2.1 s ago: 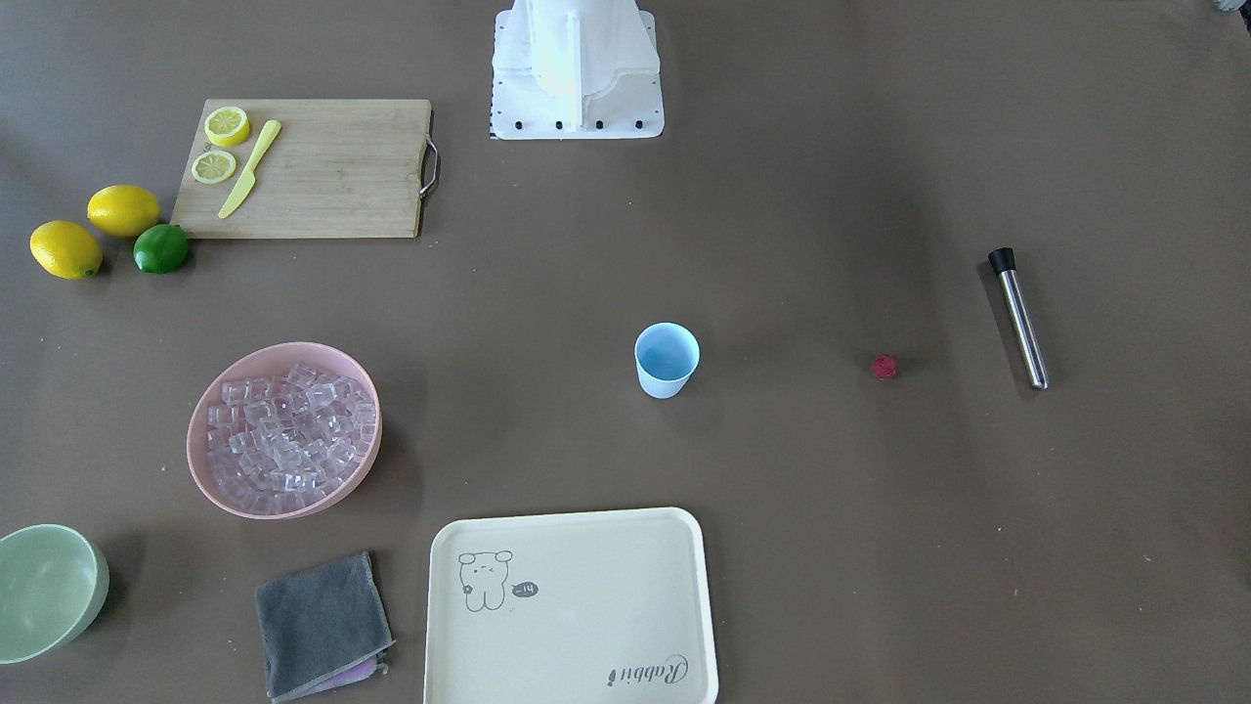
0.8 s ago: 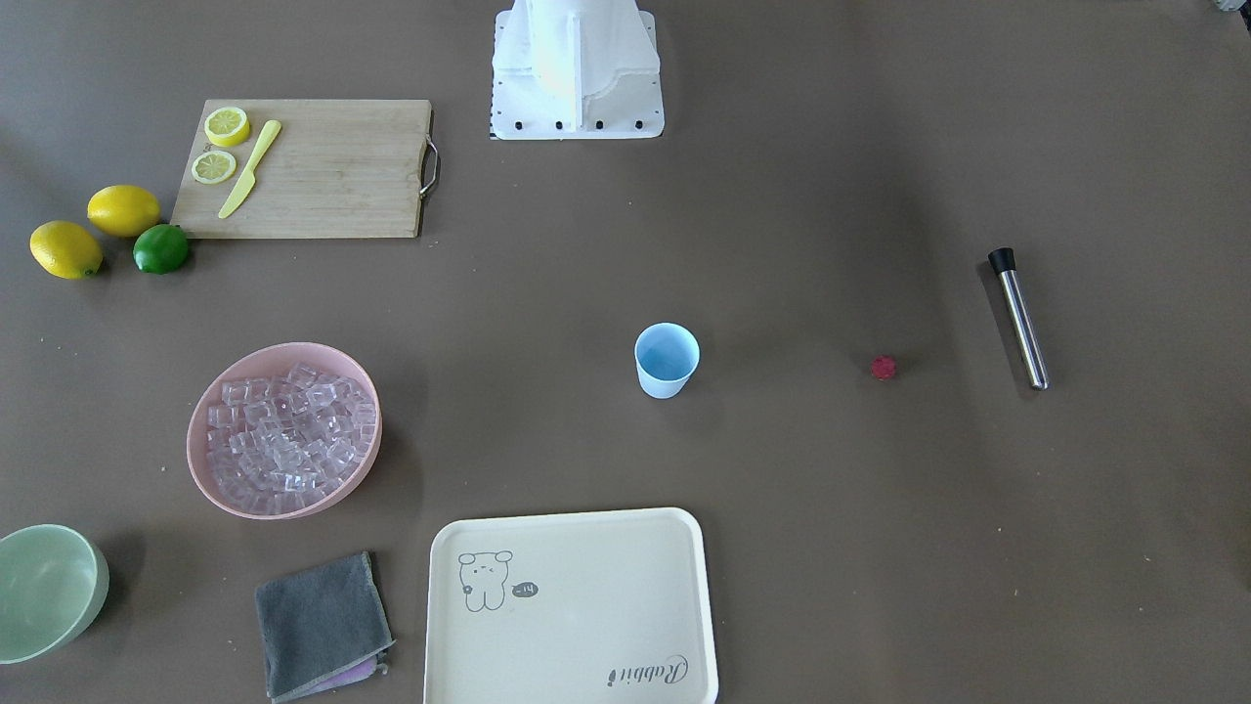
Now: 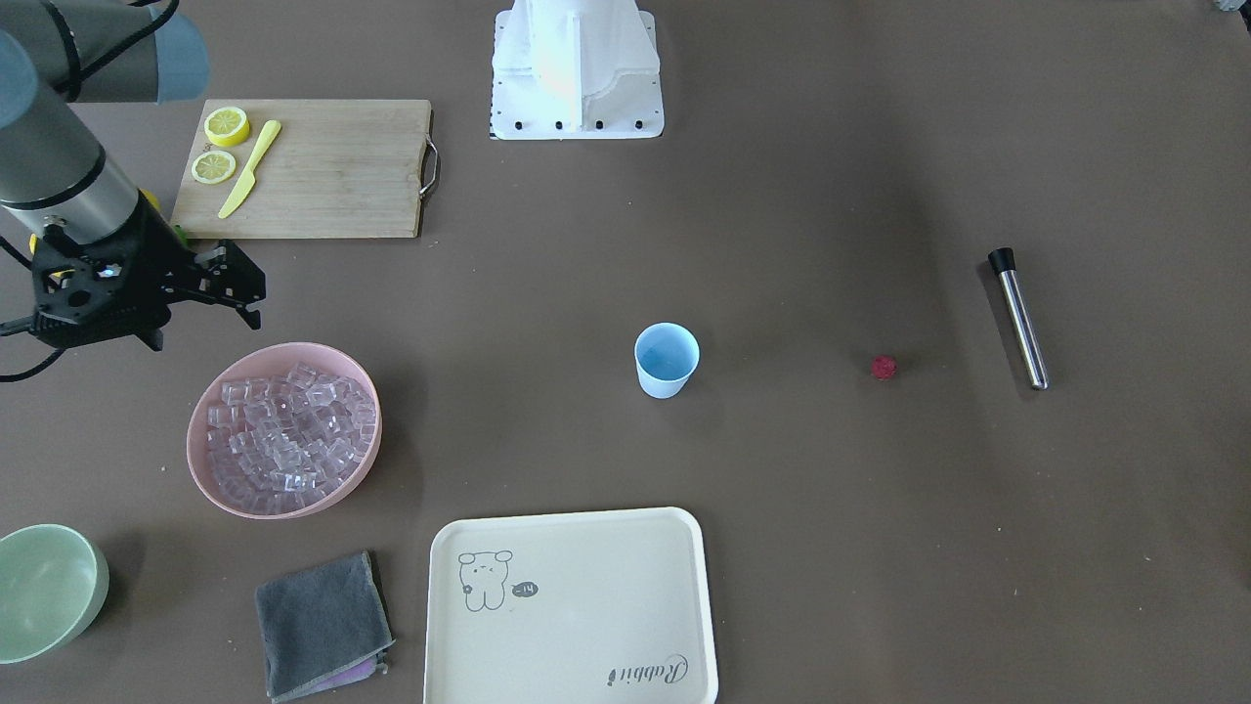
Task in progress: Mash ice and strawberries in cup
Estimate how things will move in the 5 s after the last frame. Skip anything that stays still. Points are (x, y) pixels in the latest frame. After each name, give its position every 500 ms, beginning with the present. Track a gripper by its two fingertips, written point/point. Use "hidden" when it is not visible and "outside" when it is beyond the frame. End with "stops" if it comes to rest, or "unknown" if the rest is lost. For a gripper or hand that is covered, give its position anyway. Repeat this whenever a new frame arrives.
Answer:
clear ice cube: (323, 397) (323, 397) (323, 397) (323, 398) (323, 398) (332, 398) (370, 392) (408, 387) (484, 373) (576, 356) (667, 340)
robot's right gripper: (257, 325)/(168, 345) (342, 367)/(264, 376) (347, 388)/(282, 391) (348, 397)/(298, 399) (342, 405)/(298, 406) (344, 404)/(312, 404) (340, 409)/(317, 410) (399, 399)/(374, 401) (575, 378)/(550, 381) (668, 353)/(645, 357) (691, 346)/(669, 351)

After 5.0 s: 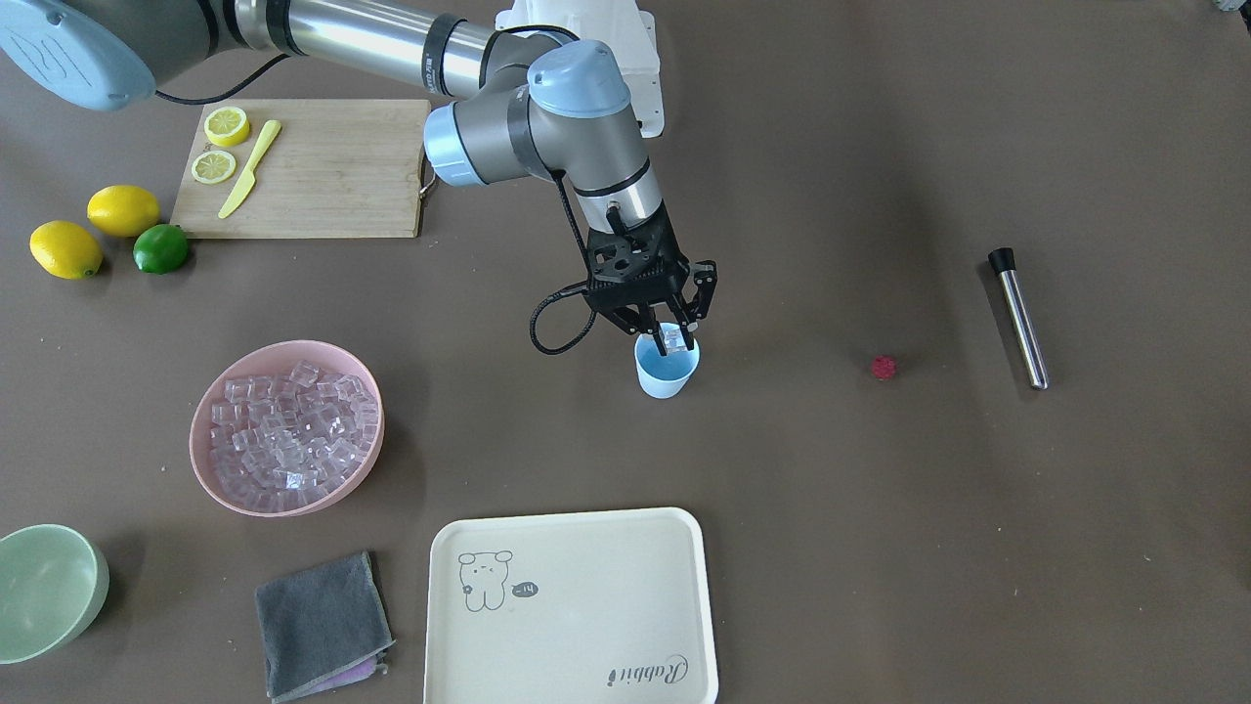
clear ice cube: (674, 338) (671, 352) (668, 366) stops
clear ice cube: (285, 452) (285, 452) (285, 452) (285, 452) (285, 452) (285, 452) (285, 452) (285, 452) (298, 447) (376, 416) (454, 385)
robot's right gripper: (691, 346)/(668, 351) (701, 344)/(636, 357) (567, 383)/(491, 403) (357, 411)/(276, 444) (338, 423)/(260, 457) (330, 437)/(264, 468) (319, 445)/(268, 469) (307, 452)/(275, 468) (305, 454)/(278, 468) (307, 446)/(278, 460) (419, 408)/(391, 419)

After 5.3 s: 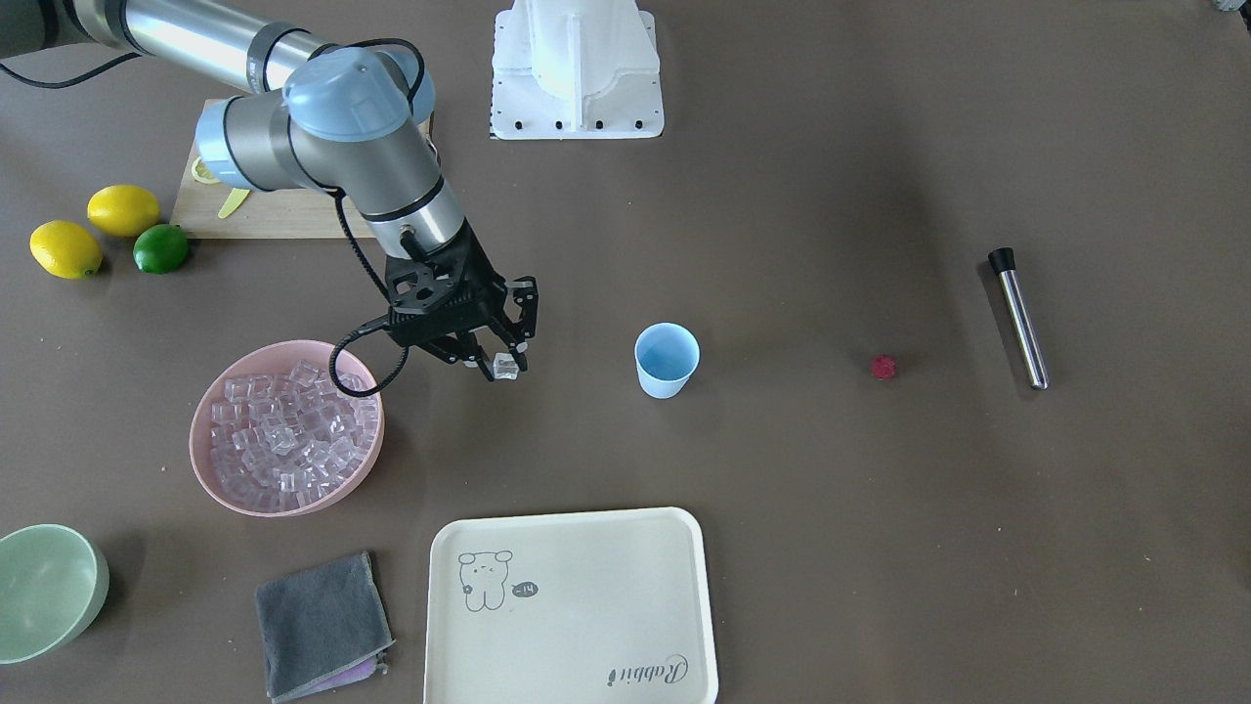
clear ice cube: (504, 366) (601, 335) (664, 319) (664, 343) (669, 364) stops
robot's right gripper: (524, 368)/(497, 377) (647, 321)/(621, 327) (683, 324)/(656, 329) (677, 334)/(651, 338) (692, 330)/(638, 339) (617, 358)/(550, 369) (445, 424)/(374, 434) (327, 484)/(259, 489) (305, 515)/(247, 521) (326, 502)/(271, 511) (309, 486)/(257, 494)

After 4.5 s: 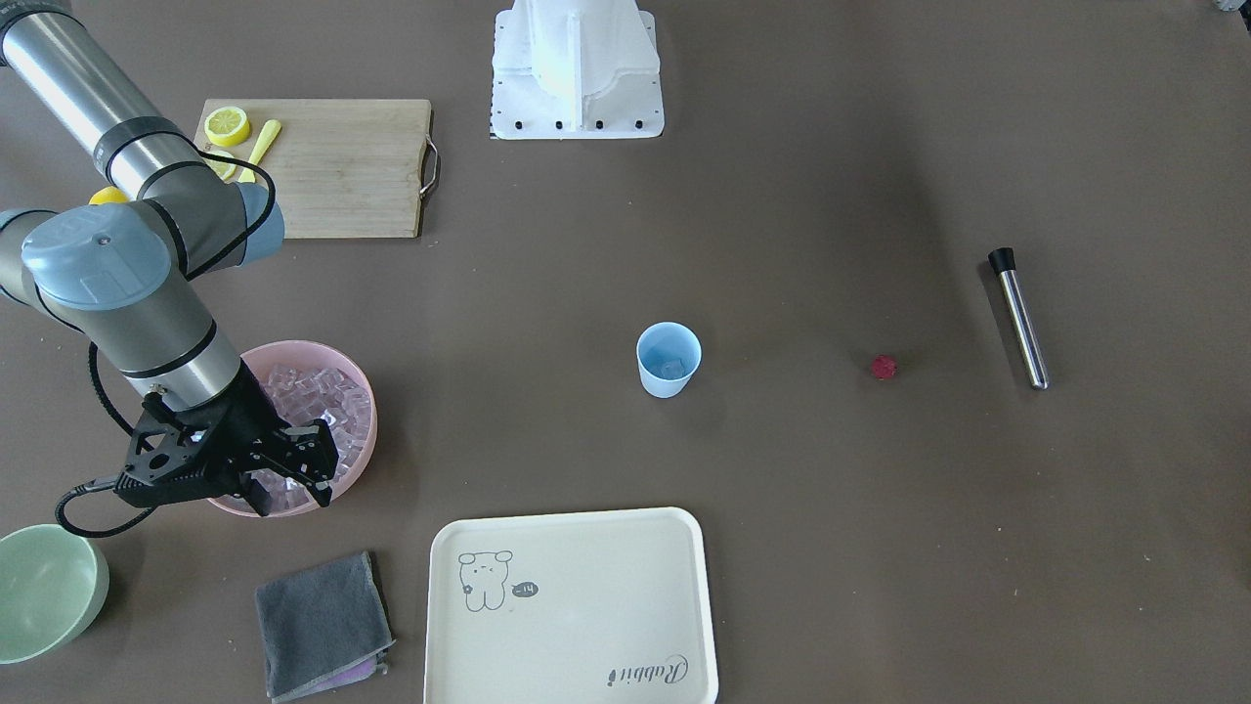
clear ice cube: (291, 481) (294, 480) (296, 480) (298, 480) (299, 481) (297, 485) (294, 486) (293, 485) (293, 485) (296, 484) (371, 449)
robot's right gripper: (326, 502)/(271, 511) (310, 487)/(257, 495) (323, 467)/(280, 475) (328, 464)/(290, 470) (323, 464)/(295, 469) (306, 472)/(298, 473) (297, 475)/(286, 477) (317, 475)/(272, 481) (320, 476)/(274, 483) (308, 481)/(283, 485) (291, 486)/(269, 489)

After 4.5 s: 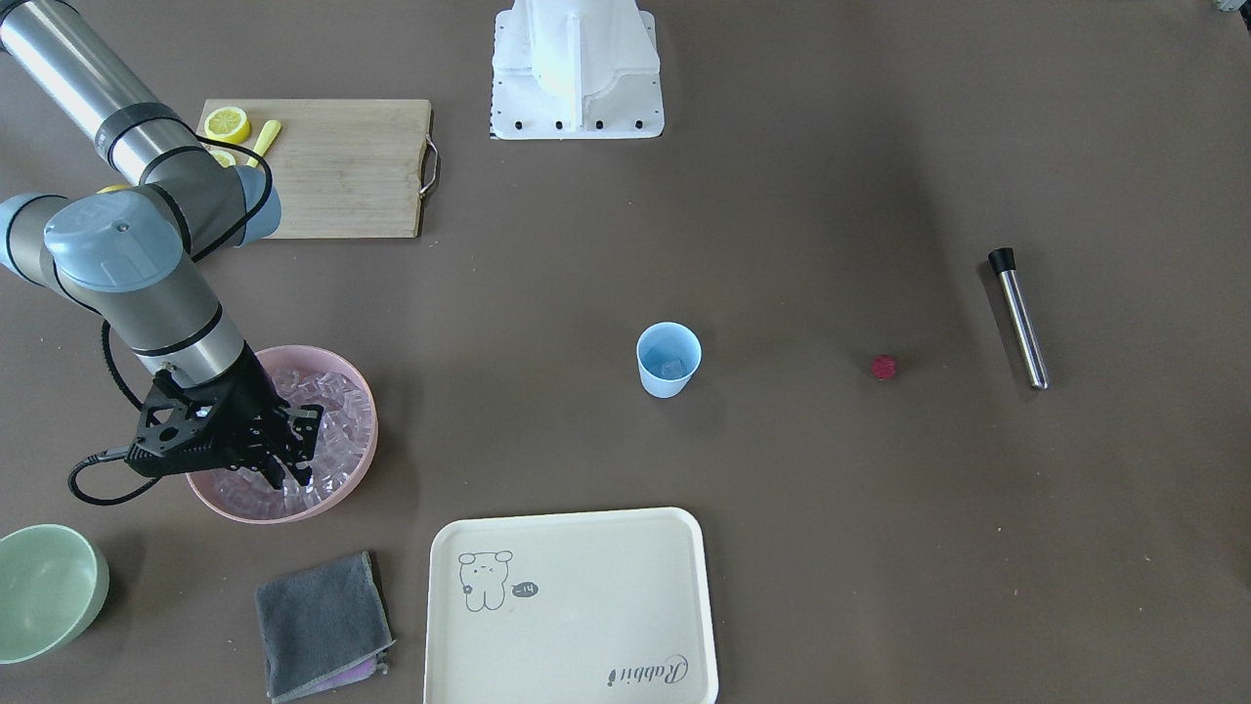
clear ice cube: (293, 485) (368, 450) (444, 415) (541, 361) (653, 295) (659, 312) (666, 330) (667, 343) (667, 355) stops
robot's right gripper: (309, 481)/(283, 485) (291, 486)/(270, 489) (369, 447)/(348, 450) (586, 343)/(566, 344) (662, 288)/(643, 289) (679, 314)/(660, 316) (679, 326)/(659, 329) (686, 325)/(642, 329) (617, 337)/(550, 344) (521, 334)/(452, 344) (430, 350)/(359, 363)

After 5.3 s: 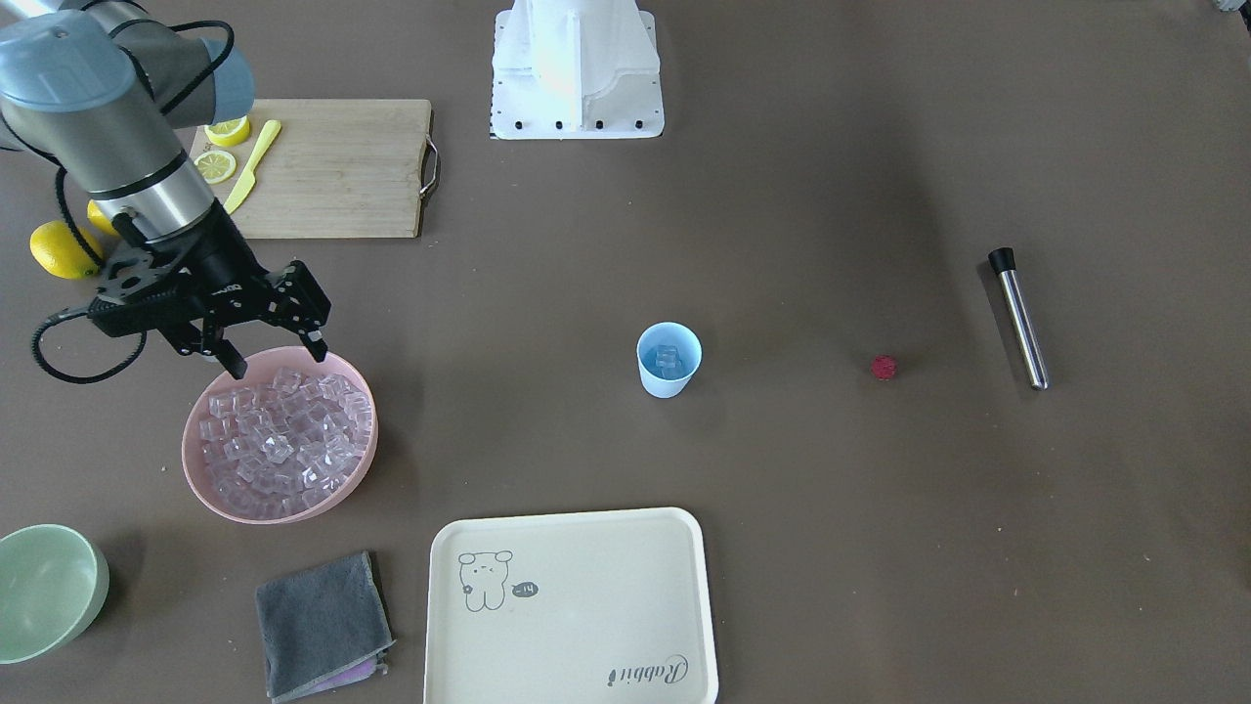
robot's left gripper: outside outside outside (1248, 315)/(1185, 311) (1140, 353)/(1074, 348) (1103, 362)/(1036, 357) (1083, 362)/(1018, 360) (1081, 356)/(1018, 354) (1043, 355)/(981, 354) (980, 355)/(919, 353) (946, 356)/(885, 353)
robot's right gripper: (326, 359)/(251, 375) (41, 336)/outside outside outside outside outside stops

